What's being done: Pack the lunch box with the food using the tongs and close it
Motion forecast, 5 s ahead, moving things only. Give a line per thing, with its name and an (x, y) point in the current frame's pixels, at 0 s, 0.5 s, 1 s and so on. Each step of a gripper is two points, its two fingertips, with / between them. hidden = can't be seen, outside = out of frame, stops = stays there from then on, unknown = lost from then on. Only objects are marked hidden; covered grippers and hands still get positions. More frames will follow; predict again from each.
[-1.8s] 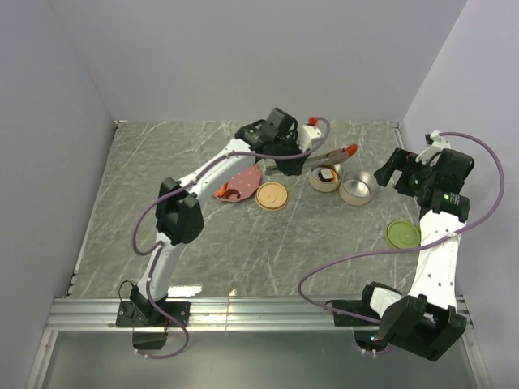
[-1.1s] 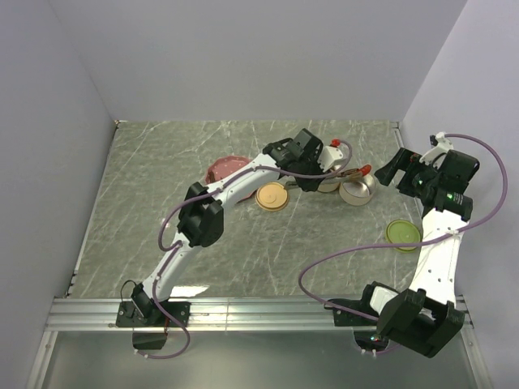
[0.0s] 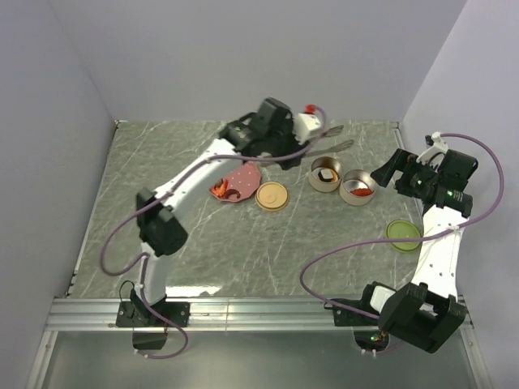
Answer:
metal tongs: (308, 148) (216, 163) (192, 189) (197, 191) (202, 189) (221, 175) (280, 167) (329, 180) (332, 186) (329, 180) (277, 162)
dark red curved food piece: (232, 194) (232, 194) (232, 194) (232, 194) (233, 190) (253, 175) (315, 165) (364, 178) (362, 184) (358, 186) (357, 186)
robot's left gripper: (292, 151)/(299, 163) (205, 168)/(213, 178) (181, 193)/(187, 201) (189, 192)/(195, 200) (190, 194)/(194, 201) (199, 181)/(202, 186) (277, 165)/(280, 171) (322, 191)/(324, 197) (318, 185)/(321, 191) (316, 179)/(321, 191) (276, 144)/(284, 154)
robot's right gripper: (373, 173)/(396, 181) (371, 180)/(394, 187) (367, 181)/(389, 188) (367, 183)/(389, 189) (367, 183)/(389, 189) (367, 183)/(390, 189) (373, 176)/(396, 184) (385, 169)/(410, 179) (389, 168)/(413, 179) (388, 167)/(412, 178) (385, 166)/(408, 174)

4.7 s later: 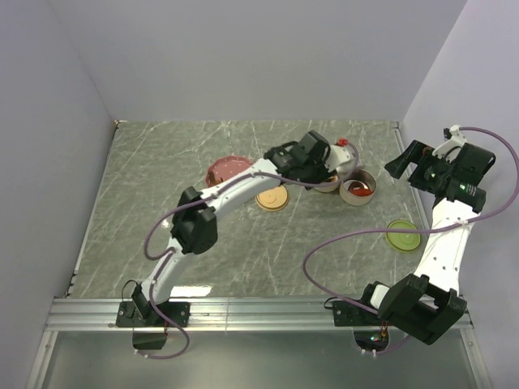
metal tongs: (327, 176) (233, 149) (198, 185) (197, 193) (200, 195) (204, 196) (205, 187) (227, 168) (307, 177) (335, 185) (336, 185)
orange shrimp: hidden (220, 189) (220, 189) (220, 189) (222, 188) (225, 187) (225, 180) (248, 158) (335, 172) (361, 182) (360, 183)
robot's left gripper: (311, 170)/(317, 182) (221, 154)/(230, 163) (188, 193)/(196, 198) (187, 200)/(195, 205) (193, 202)/(199, 207) (196, 206)/(203, 212) (197, 195)/(202, 199) (219, 167)/(224, 172) (303, 181)/(306, 187) (328, 191)/(331, 196) (323, 190)/(326, 195)
robot's right gripper: (387, 165)/(411, 175) (381, 169)/(404, 177) (371, 172)/(393, 178) (371, 172)/(393, 178) (371, 172)/(393, 178) (371, 172)/(393, 178) (371, 172)/(393, 178) (370, 172)/(393, 178) (379, 163)/(403, 170) (390, 162)/(413, 171) (390, 164)/(413, 173)

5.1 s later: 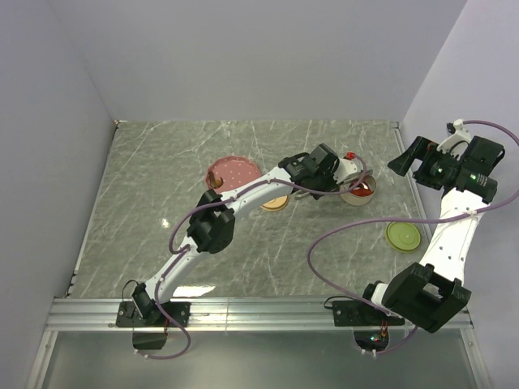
metal tongs: (335, 185) (334, 184) (320, 172) (260, 143) (202, 167) (199, 185) (198, 187) (199, 186) (209, 179) (222, 172) (257, 159)
brown food piece: (214, 180) (214, 180) (214, 180) (214, 180) (214, 180) (214, 180) (217, 181) (217, 180) (232, 173) (247, 166) (284, 153)
robot's left gripper: (323, 189)/(326, 194) (321, 181)/(326, 192) (319, 170)/(325, 181) (245, 144)/(254, 152) (188, 181)/(198, 187) (187, 195)/(197, 201) (190, 194)/(198, 199) (192, 195)/(196, 198) (203, 186)/(207, 189) (215, 180)/(219, 184) (249, 166)/(253, 170)
robot's right gripper: (390, 164)/(413, 173) (390, 164)/(413, 173) (389, 163)/(412, 173) (386, 161)/(408, 168) (376, 160)/(399, 166) stops

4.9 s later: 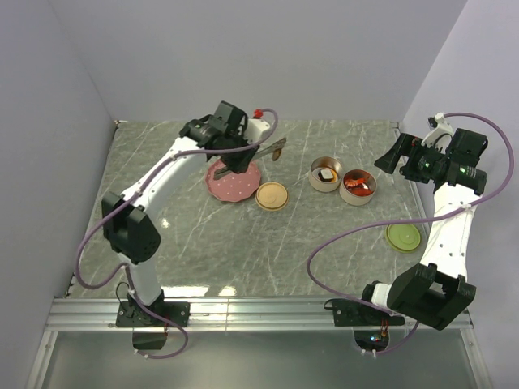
metal tongs: (251, 158) (304, 163) (326, 172) (331, 180) (331, 189) (332, 183) (275, 143) (207, 167) (200, 188) (202, 193) (204, 198)
brown food piece: (277, 152) (330, 160) (355, 170) (358, 178) (357, 187) stops
robot's left gripper: (243, 167)/(246, 171) (295, 171)/(298, 175) (317, 179)/(320, 183) (321, 186)/(323, 190) (320, 196)/(322, 201) (322, 185)/(327, 196) (269, 144)/(277, 154) (192, 179)/(202, 186) (192, 195)/(201, 202) (192, 199)/(201, 207) (190, 202)/(203, 214)
robot's right gripper: (376, 162)/(399, 169) (376, 162)/(399, 169) (377, 162)/(401, 169) (377, 162)/(401, 169) (378, 162)/(401, 169) (378, 162)/(401, 169) (379, 157)/(404, 162) (365, 165)/(388, 166) (364, 175)/(388, 174) (364, 183)/(389, 182) (354, 186)/(378, 182)

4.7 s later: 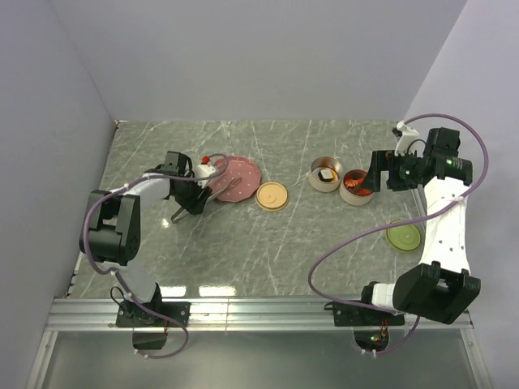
round tan lid: (272, 196) (272, 196) (272, 196) (272, 196) (272, 196) (271, 195) (271, 192) (259, 159) (256, 165) stops
robot's left gripper: (192, 202)/(202, 211) (190, 201)/(203, 214) (188, 189)/(205, 205) (186, 157)/(208, 173) (185, 157)/(208, 171) (185, 157)/(209, 169) (191, 149)/(213, 161) (227, 167)/(232, 169) (237, 160)/(235, 161) (237, 166)/(234, 164) (244, 167)/(242, 166)
robot's right gripper: (361, 185)/(386, 183) (347, 187)/(371, 182) (325, 186)/(347, 177) (288, 181)/(301, 173) (279, 192)/(290, 186) (282, 193)/(287, 191) (284, 187)/(284, 187) (272, 149)/(272, 149) (267, 159)/(267, 159) stops

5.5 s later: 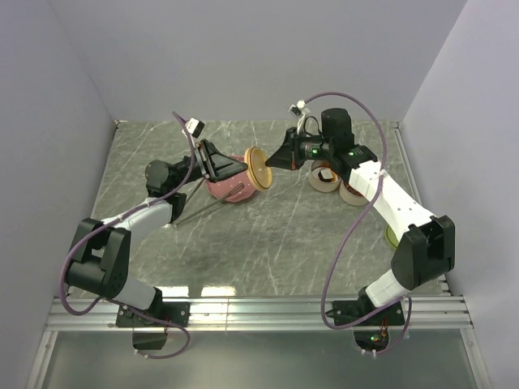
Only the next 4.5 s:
round tan lid: (258, 169) (265, 156) (275, 134) (296, 149) (314, 169) (319, 176) (324, 182) (324, 176) stops
robot's left gripper: (248, 165)/(247, 165) (251, 164)/(251, 164) (270, 137)/(270, 137) (297, 167)/(297, 167) (307, 184)/(307, 184) (314, 187)/(314, 187) (312, 196)/(312, 196) (318, 190)/(317, 190) stops
robot's right gripper: (266, 163)/(266, 163) (266, 165)/(271, 162) (303, 150)/(318, 148) (351, 153)/(367, 156) (362, 159)/(380, 163) (366, 166)/(380, 170) (345, 170)/(357, 170) (340, 172)/(350, 171) stops

